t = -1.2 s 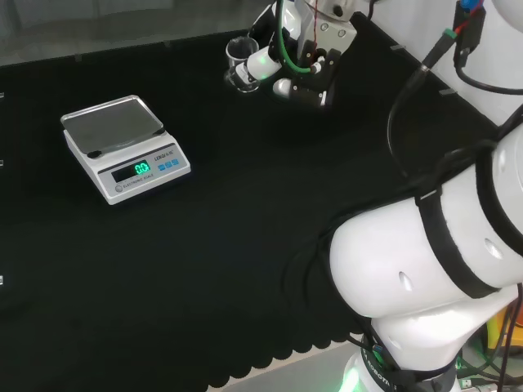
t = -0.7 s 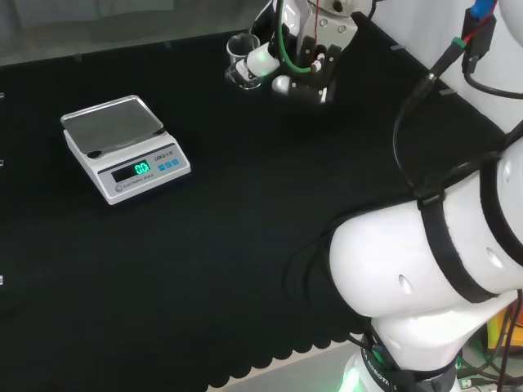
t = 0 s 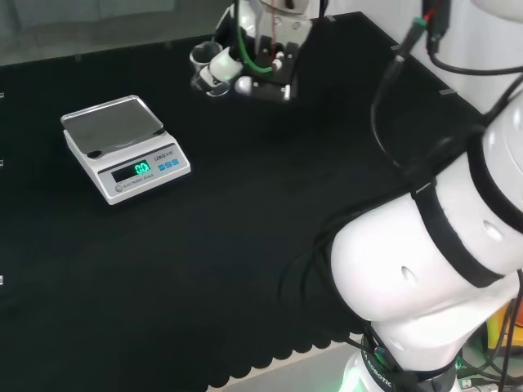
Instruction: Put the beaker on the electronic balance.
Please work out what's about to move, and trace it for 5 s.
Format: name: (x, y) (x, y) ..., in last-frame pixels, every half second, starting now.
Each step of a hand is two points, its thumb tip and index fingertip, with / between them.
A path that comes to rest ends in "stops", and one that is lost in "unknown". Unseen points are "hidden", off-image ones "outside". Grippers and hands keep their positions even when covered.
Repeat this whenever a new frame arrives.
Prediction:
clear glass beaker: (210, 69) (170, 71) (130, 73) (111, 83) (109, 98) (106, 111) (106, 116) (113, 118) stops
five-fingered robot hand: (196, 83)/(208, 56) (158, 83)/(168, 57) (119, 83)/(129, 58) (102, 91)/(111, 68) (100, 105)/(110, 82) (98, 118)/(108, 94) (98, 125)/(107, 99) (105, 126)/(114, 100) (107, 125)/(116, 100) (107, 124)/(118, 99) (111, 115)/(122, 90)

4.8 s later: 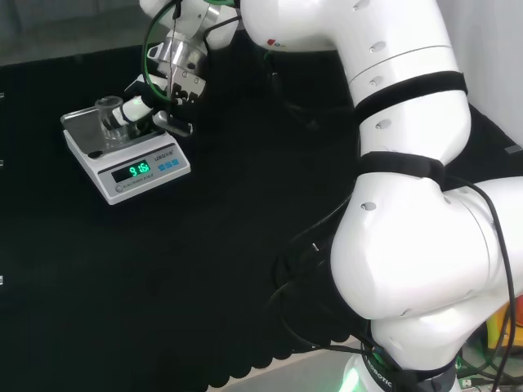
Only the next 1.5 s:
five-fingered robot hand: (107, 123)/(119, 98) (118, 103)/(126, 78) (129, 83)/(134, 58) (137, 67)/(140, 42)

